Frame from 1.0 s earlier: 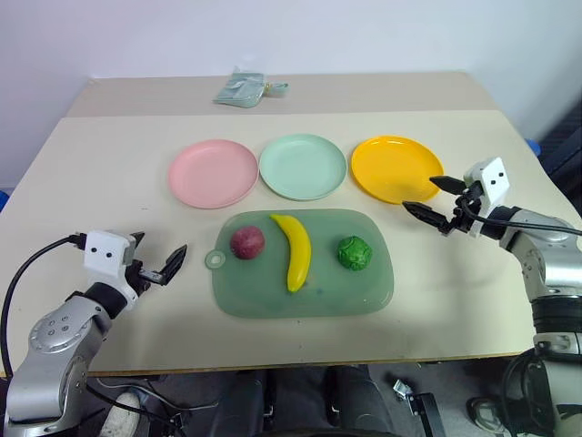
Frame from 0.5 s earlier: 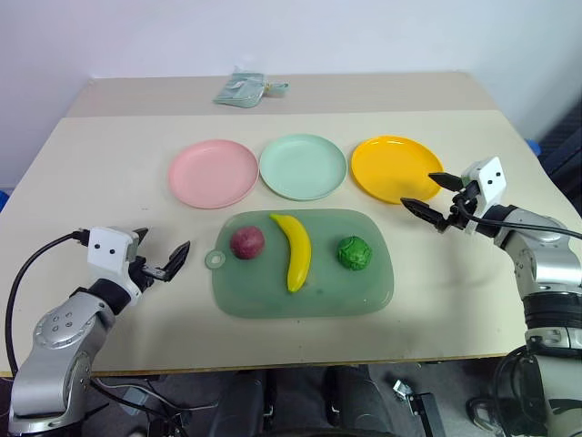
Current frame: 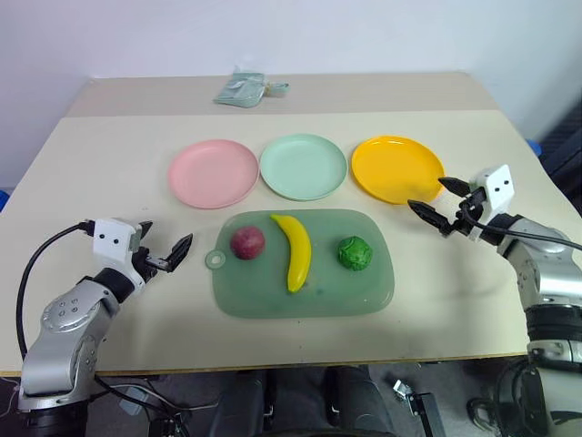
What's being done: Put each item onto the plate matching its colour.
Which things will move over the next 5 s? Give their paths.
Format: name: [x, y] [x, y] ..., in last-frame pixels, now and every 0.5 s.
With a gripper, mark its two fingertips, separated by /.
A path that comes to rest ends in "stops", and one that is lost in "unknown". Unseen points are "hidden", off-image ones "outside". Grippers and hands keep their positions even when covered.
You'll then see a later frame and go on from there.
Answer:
dark red round fruit: [247, 242] [250, 241] [246, 230] [218, 173] [222, 173] [216, 179] [210, 182] [210, 182] [208, 182] stops
yellow banana: [297, 249] [300, 249] [301, 249] [303, 249] [303, 249] [301, 249] [306, 249] [330, 204] [377, 153] [387, 167] [390, 165]
green toy cabbage: [355, 253] [357, 253] [359, 253] [360, 253] [360, 253] [358, 253] hidden hidden [356, 252] [345, 237] [331, 203]
left gripper: [153, 222]/[193, 233] [205, 217]/[236, 241] [235, 215]/[258, 244] [204, 173]/[227, 182] [206, 171]/[232, 175] [169, 172]/[206, 198] [208, 227]/[235, 261] [219, 238]/[245, 273] [233, 236]/[259, 271] [241, 229]/[268, 263] [227, 215]/[257, 244]
right gripper: [407, 200]/[437, 179] [390, 222]/[416, 195] [360, 261]/[378, 221] [342, 248]/[362, 208] [327, 237]/[348, 198] [299, 228]/[326, 197] [293, 241]/[307, 222] [318, 199]/[329, 184] [365, 143]/[385, 131] [359, 151]/[388, 141] [334, 156]/[358, 142]

